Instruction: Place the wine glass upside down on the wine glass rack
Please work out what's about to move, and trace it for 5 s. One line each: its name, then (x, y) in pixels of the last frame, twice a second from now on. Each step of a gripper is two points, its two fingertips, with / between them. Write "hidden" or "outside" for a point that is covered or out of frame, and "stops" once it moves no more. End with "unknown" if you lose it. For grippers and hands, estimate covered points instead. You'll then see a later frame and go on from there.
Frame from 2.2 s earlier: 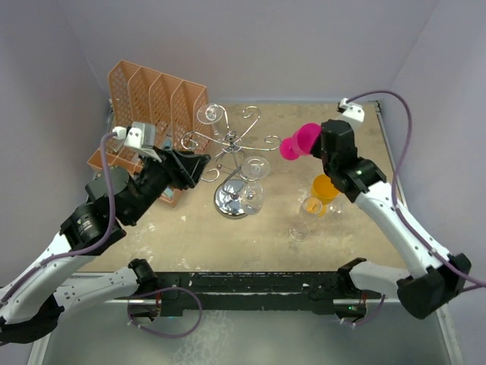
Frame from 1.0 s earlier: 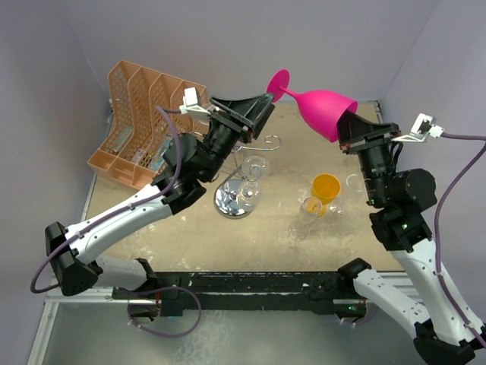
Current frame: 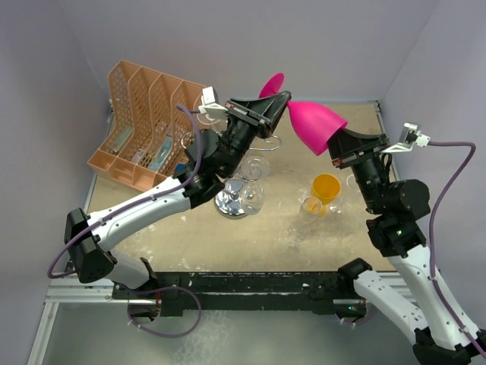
pink wine glass: (310, 120) (297, 105) (295, 111) (297, 119) (297, 121) (300, 120) (304, 113) (300, 115) (276, 132) (266, 147) (269, 150)
robot's left gripper: (287, 93)/(286, 93) (271, 75)/(271, 74) (282, 86)/(283, 86) (300, 99)/(301, 99) (304, 107)/(305, 108) (306, 113)/(307, 115) (283, 111)/(290, 119) (210, 119)/(217, 122) (189, 139)/(196, 139) (190, 141)/(197, 141) (186, 141)/(193, 141)
robot's right gripper: (324, 122)/(324, 122) (329, 136)/(338, 137) (356, 121)/(365, 123) (315, 110)/(320, 114) (315, 105)/(318, 109) (311, 106)/(311, 106) (317, 98)/(317, 98) (304, 101)/(304, 101) (272, 119)/(272, 120) (263, 136)/(263, 136) (267, 138)/(267, 138)

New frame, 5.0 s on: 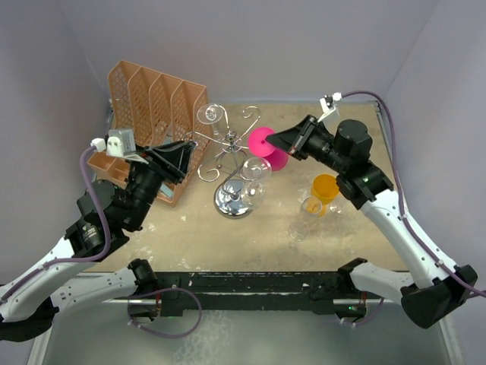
pink wine glass: (269, 150) (279, 150) (281, 152) (276, 156) (271, 160) stops
robot's left gripper: (186, 141)/(193, 141) (190, 141)/(197, 142) (191, 142)/(199, 142) (182, 141)/(191, 141) (163, 139)/(189, 142) (244, 135)/(258, 149) (307, 197)/(318, 215) (310, 203)/(321, 218) (311, 207)/(322, 219) (311, 213)/(312, 214) (309, 196)/(310, 197)
robot's right gripper: (268, 137)/(268, 137) (280, 136)/(280, 136) (278, 130)/(279, 131) (275, 122)/(284, 129) (290, 127)/(303, 132) (315, 131)/(327, 137) (313, 141)/(325, 149) (328, 133)/(339, 141) (333, 133)/(344, 140) (333, 133)/(343, 139) (339, 129)/(350, 136)

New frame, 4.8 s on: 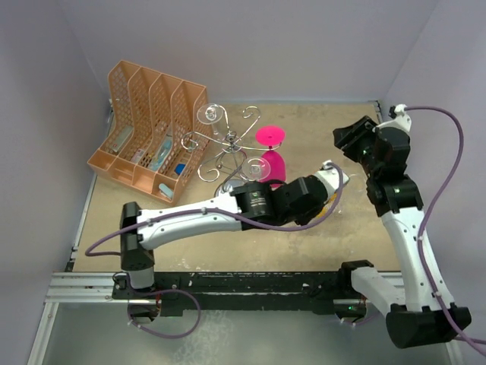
clear champagne flute: hidden (301, 169) (302, 138) (312, 127) (322, 132) (330, 132) (339, 135) (351, 141) (344, 137) (330, 153) (330, 155)
robot's left gripper: (311, 209)/(312, 209) (300, 172)/(301, 173) (293, 145)/(294, 146) (303, 138)/(304, 139) (313, 145)/(315, 146) (315, 149)/(317, 151) (292, 155)/(305, 166) (269, 145)/(284, 152) (288, 149)/(302, 152) (306, 137)/(316, 136) (317, 146)/(324, 145)
robot's right gripper: (337, 130)/(348, 137) (351, 124)/(359, 130) (353, 124)/(360, 127) (338, 126)/(336, 132) (337, 120)/(335, 126) (341, 117)/(341, 118) (356, 116)/(355, 116) (352, 124)/(353, 124) (333, 132)/(334, 132) (323, 149)/(324, 148) (320, 150)/(320, 150)

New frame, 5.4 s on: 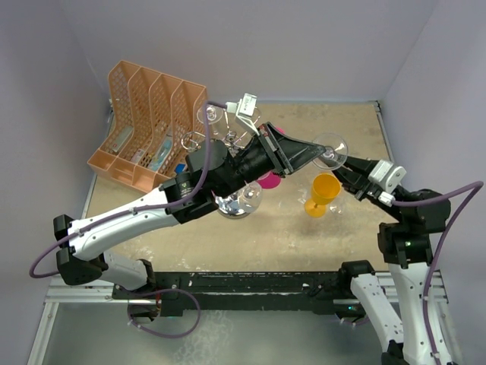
clear champagne flute: (330, 156) (316, 126) (194, 113) (167, 136) (177, 164) (205, 183) (220, 181) (227, 172) (217, 164) (207, 166) (201, 174)
robot's left gripper: (322, 147)/(323, 147) (305, 120)/(305, 120) (187, 100)/(187, 100) (156, 137)/(156, 136) (179, 158)/(180, 158) (204, 177)/(205, 176) (223, 175)/(224, 175) (225, 164)/(226, 163) (213, 155)/(213, 155) (201, 156)/(201, 155) (197, 165)/(197, 165)
robot's right gripper: (320, 150)/(320, 150) (319, 158)/(343, 129) (324, 157)/(351, 130) (326, 152)/(353, 128) (332, 150)/(360, 129) (339, 145)/(368, 128) (341, 144)/(371, 130) stops

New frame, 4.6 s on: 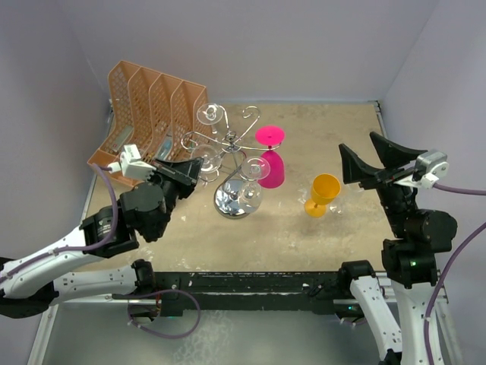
clear champagne flute: (204, 167) (202, 176) (210, 184) (210, 194) (213, 186) stops
orange wine glass: (323, 194) (323, 194) (323, 194) (323, 194) (323, 194) (323, 194) (323, 194) (323, 194) (322, 191) (319, 171) (342, 126)
robot's left gripper: (199, 158)/(200, 158) (199, 168)/(199, 167) (209, 174)/(210, 174) (212, 177)/(216, 173) (217, 187)/(223, 184) (228, 195)/(233, 194) (220, 172)/(227, 173) (203, 164)/(210, 165) (200, 163)/(207, 164) (200, 156)/(209, 157) (233, 154)/(245, 156)
robot's right gripper: (343, 142)/(370, 131) (340, 143)/(367, 133) (340, 143)/(366, 134) (340, 143)/(366, 134) (339, 143)/(363, 135) (322, 152)/(342, 149) (322, 171)/(337, 171) (303, 185)/(316, 184) (312, 186)/(318, 186) (316, 164)/(316, 164) (343, 128)/(343, 128)

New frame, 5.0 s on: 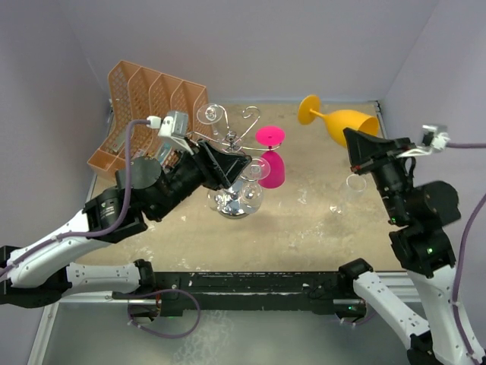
orange wine glass: (343, 123) (335, 118) (319, 119) (312, 121) (301, 123) (290, 115) (275, 103) (273, 97) (279, 94) (277, 89) (279, 72)
robot's left gripper: (236, 154)/(248, 156) (272, 133)/(281, 130) (282, 113)/(288, 106) (274, 107)/(278, 101) (273, 100)/(274, 99) (267, 93)/(267, 92) (262, 78)/(263, 78) (278, 84)/(280, 85) (288, 88)/(289, 89) (273, 87)/(287, 98) (207, 98)/(226, 103)
robot's right gripper: (347, 126)/(347, 126) (347, 128)/(347, 128) (336, 132)/(336, 132) (329, 135)/(329, 135) (311, 142)/(311, 142) (310, 147)/(315, 133) (324, 126)/(333, 121) (310, 108)/(314, 104) (301, 92)/(301, 94) (300, 86)/(300, 86) (288, 71)/(288, 71)

